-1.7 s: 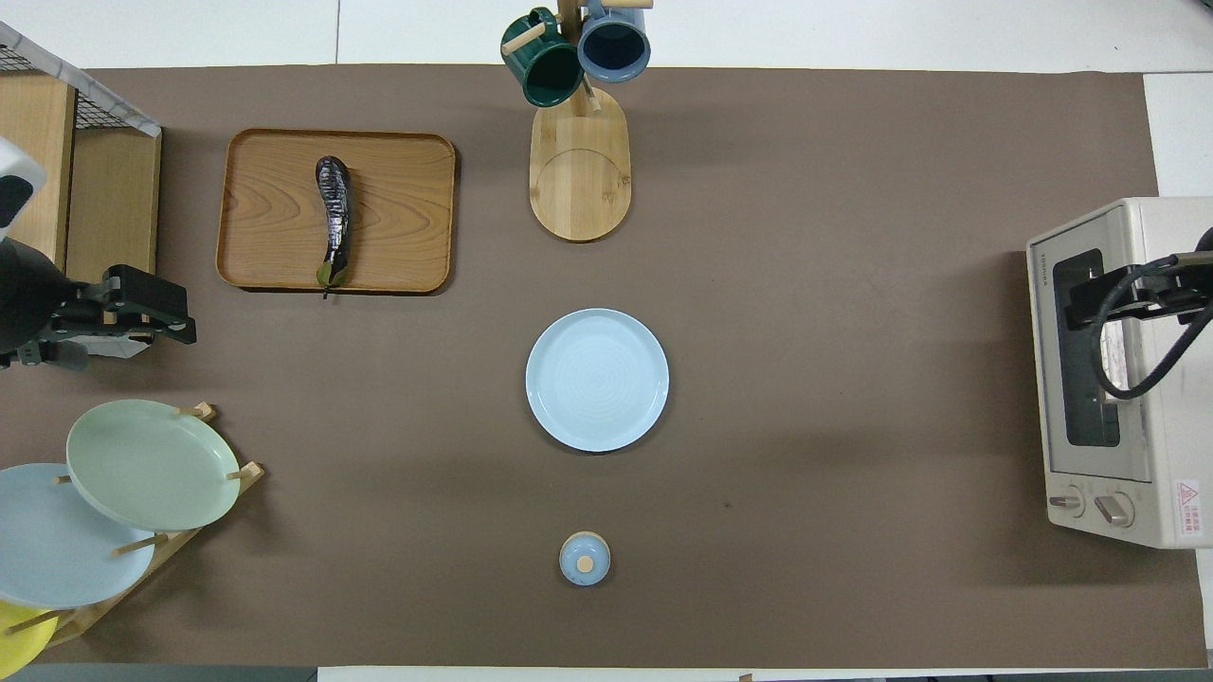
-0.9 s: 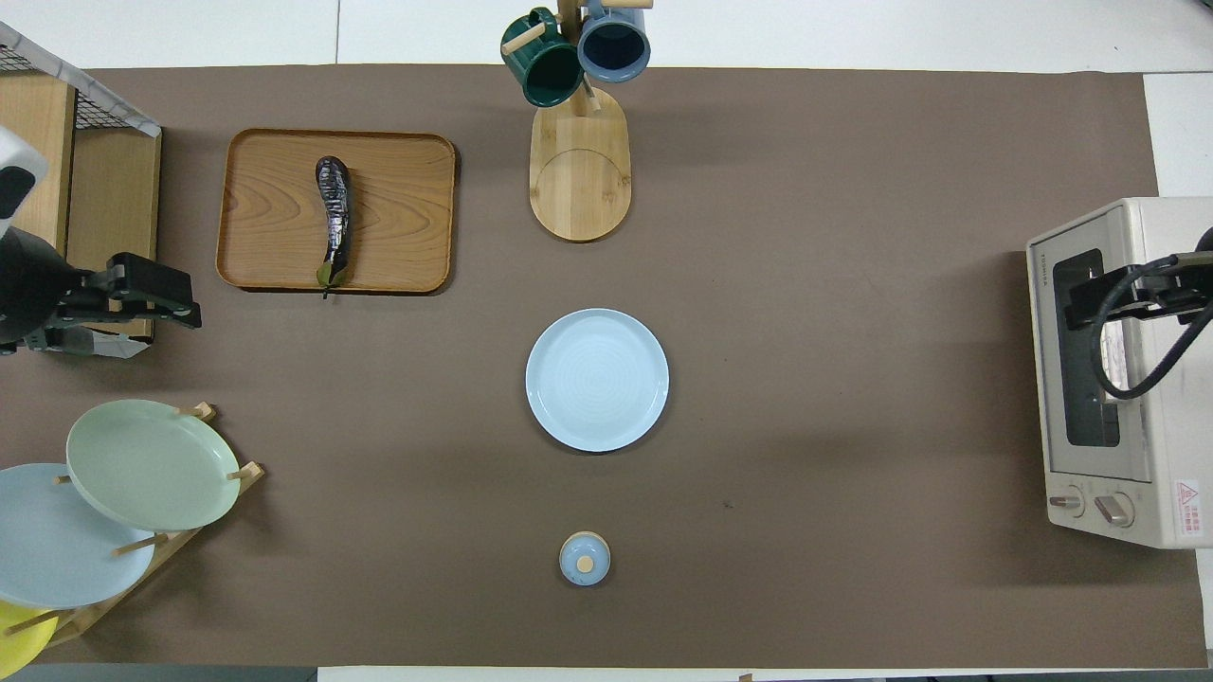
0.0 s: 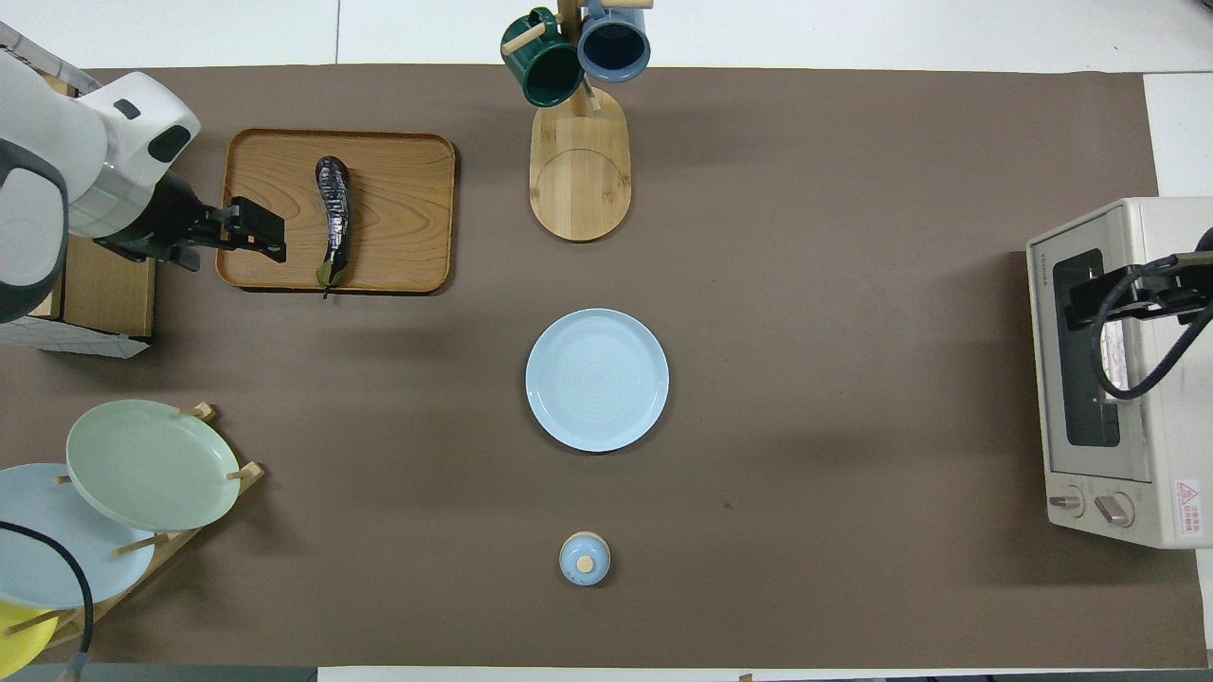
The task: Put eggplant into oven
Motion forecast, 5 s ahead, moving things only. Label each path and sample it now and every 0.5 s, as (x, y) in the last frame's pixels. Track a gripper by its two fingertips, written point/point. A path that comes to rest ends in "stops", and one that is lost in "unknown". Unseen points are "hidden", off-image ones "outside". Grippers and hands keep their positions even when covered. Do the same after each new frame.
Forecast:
dark purple eggplant: (336, 220) (336, 220) (336, 220) (336, 220) (334, 220) (329, 211) (383, 237) (477, 300) (566, 362) (582, 364) (595, 369)
robot's left gripper: (274, 250)/(192, 259) (322, 237)/(251, 236) (351, 229)/(286, 227) (363, 240)/(301, 237) (349, 236)/(319, 235) (339, 220)/(320, 221) (395, 250)/(373, 254) (530, 331)/(509, 332) (584, 366)/(565, 365) (591, 367)/(572, 366) (604, 366)/(554, 364)
robot's right gripper: (1176, 315)/(1074, 320) (1176, 315)/(1074, 320) (1176, 315)/(1074, 320) (1176, 315)/(1074, 320) (1176, 315)/(1074, 320) (1176, 315)/(1074, 320) (1176, 315)/(1074, 320) (1163, 323)/(1068, 330) (1119, 331)/(1095, 337) (1109, 352)/(1108, 352) (1109, 357)/(1108, 358)

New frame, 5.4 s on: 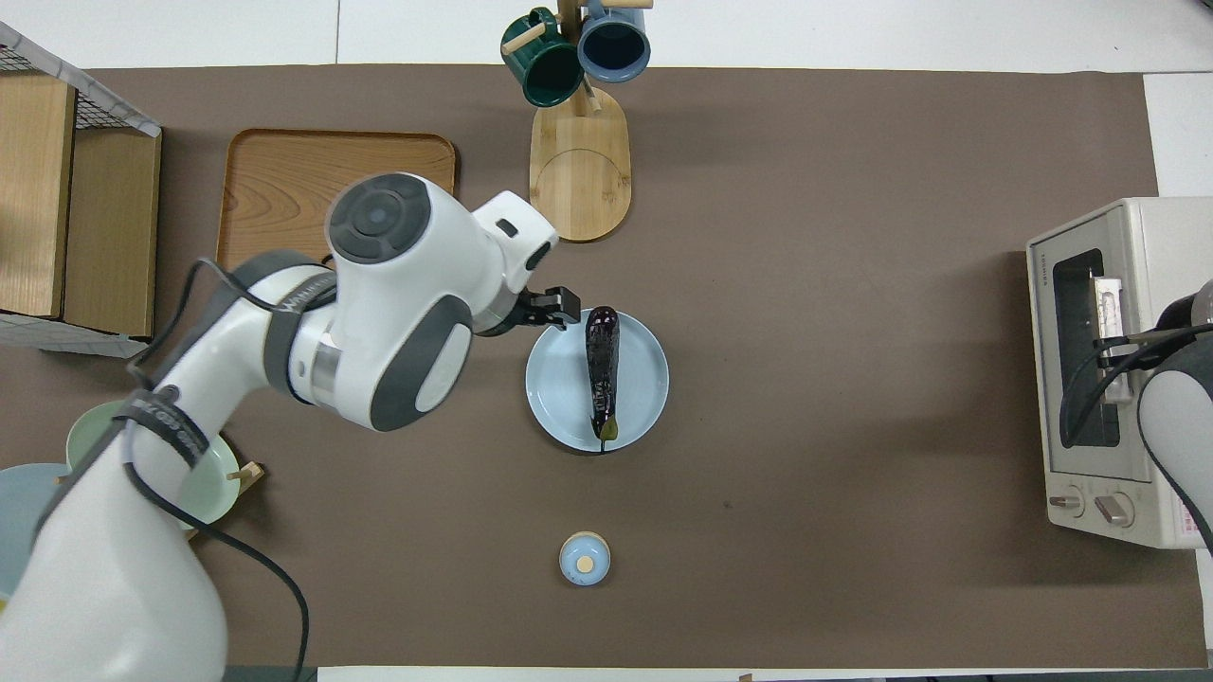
oven door with glass window: (1090, 345) (1089, 345) (1071, 345) (1039, 347) (1018, 349) (997, 353) (984, 356) stops
robot's left gripper: (559, 318)/(488, 323) (400, 229)/(326, 248) (313, 246)/(233, 259) (246, 277)/(155, 291) (240, 320)/(146, 332) (241, 322)/(147, 335) (237, 321)/(142, 333) (232, 314)/(136, 327) (230, 312)/(134, 325) stops
robot's right gripper: (1112, 365)/(1111, 365) (1106, 368)/(1105, 368) (1069, 366)/(1068, 366) (1004, 347)/(1003, 348) (958, 350)/(957, 350) (924, 344)/(923, 344) (910, 335)/(909, 335) (824, 320)/(805, 323) (667, 312)/(624, 315) (536, 322)/(501, 325) (538, 354)/(505, 358)

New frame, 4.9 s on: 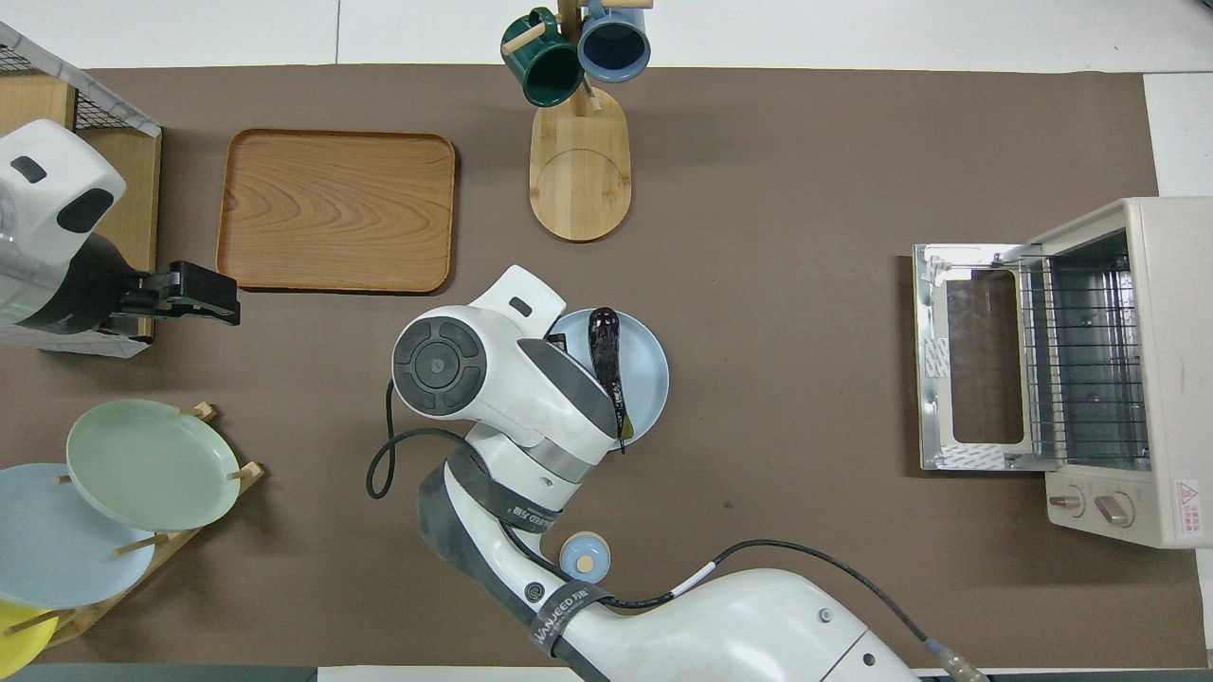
dark purple eggplant: (606, 373) (606, 373) (610, 373) (619, 366) (684, 344) (843, 324) hidden hidden hidden hidden hidden
light blue plate: (597, 379) (597, 379) (600, 379) (608, 374) (669, 354) (830, 332) hidden (1094, 345) (1088, 347) (1080, 350) (1077, 350)
robot's left gripper: (227, 310)/(131, 321) (211, 308)/(111, 317) (208, 312)/(108, 320) (208, 313)/(108, 320) (208, 313)/(108, 320) (209, 322)/(108, 330) (214, 327)/(114, 335) (214, 327)/(114, 335) (206, 327)/(104, 335) stops
robot's right gripper: (532, 350)/(499, 354) (545, 369)/(514, 372) (544, 375)/(522, 377) (547, 379)/(545, 379) (654, 343)/(652, 343) (882, 343)/(880, 343) (975, 345)/(973, 345) (1018, 358)/(1016, 358) (1015, 359)/(1012, 360) (1009, 364)/(1002, 365) (1014, 357)/(986, 361)

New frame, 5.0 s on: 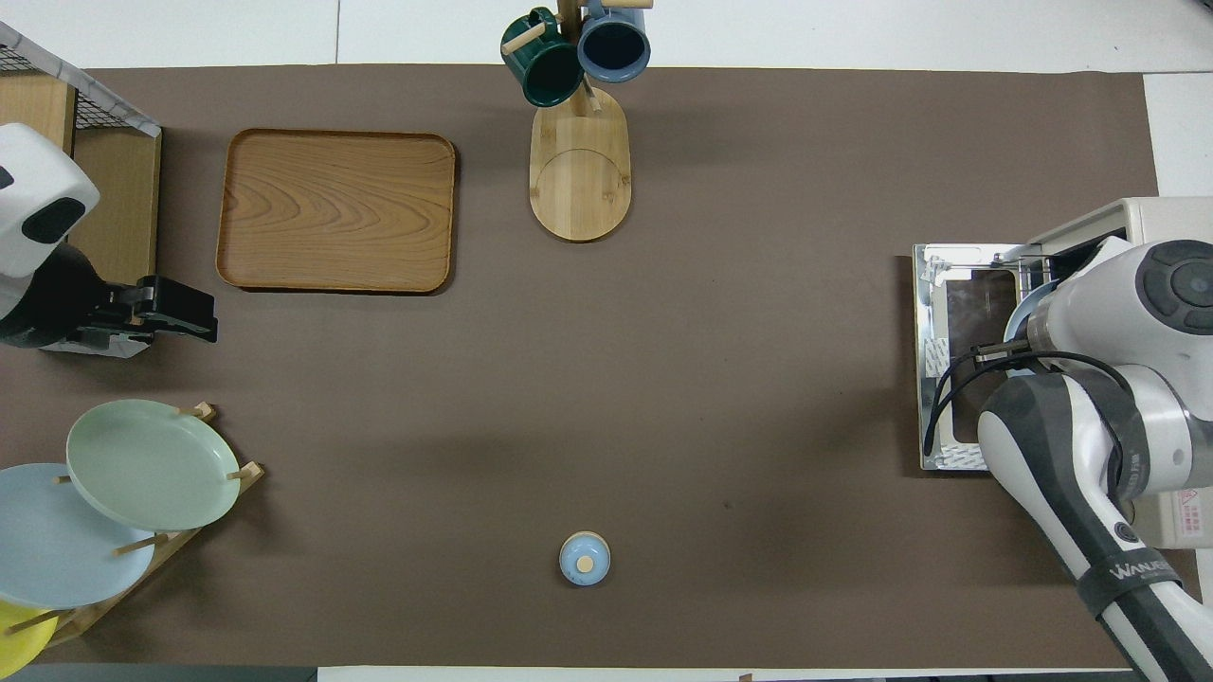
light blue plate: (1077, 350) hidden (1086, 354) (1086, 354) (1086, 354) hidden hidden hidden (1147, 352) stops
oven door with glass window: (984, 356) (984, 356) (984, 356) (984, 356) (986, 356) hidden (1066, 345) (1090, 345) stops
robot's right gripper: (1013, 355)/(984, 360) (899, 342)/(899, 342) (878, 354)/(877, 355) (893, 354)/(892, 354) (903, 349)/(902, 349) (979, 321)/(978, 322) (1074, 316)/(1073, 317) (1125, 327)/(1122, 328) (1114, 327)/(1093, 331) (1153, 321)/(1075, 338) (1164, 315)/(1068, 329)

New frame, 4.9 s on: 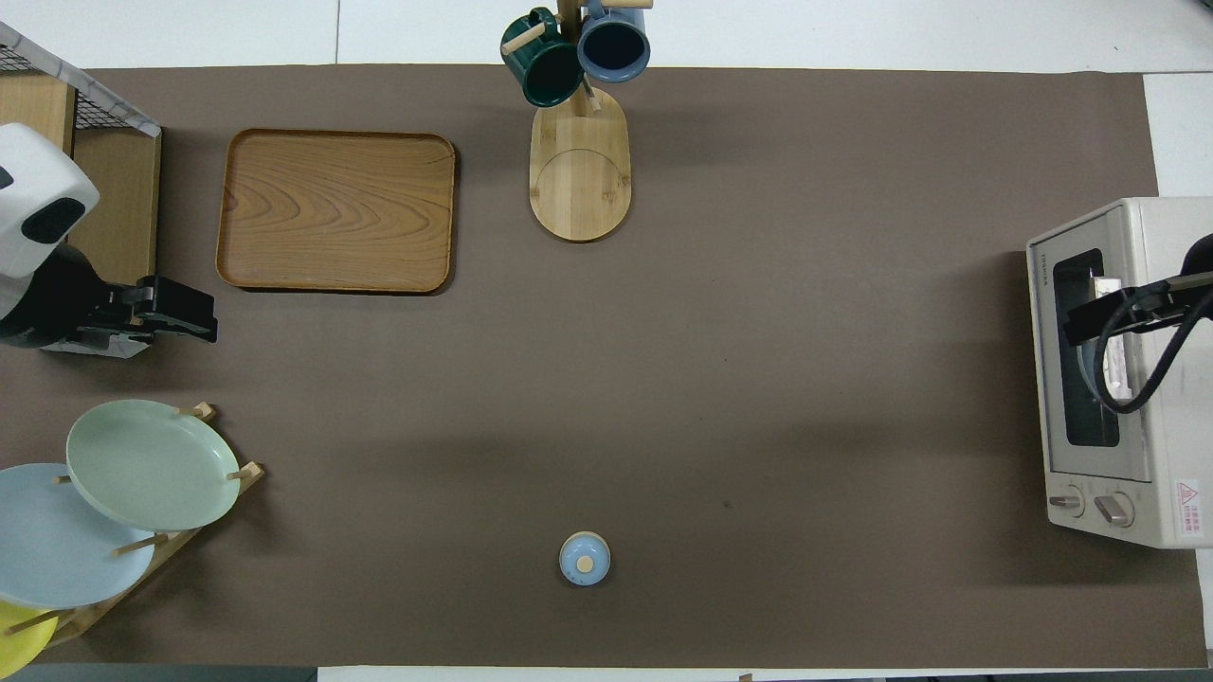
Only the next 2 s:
robot's right gripper: (1164, 319)/(1068, 333) (1157, 303)/(1060, 318) (1160, 290)/(1061, 301) (1170, 292)/(1073, 297) (1166, 280)/(1069, 285)

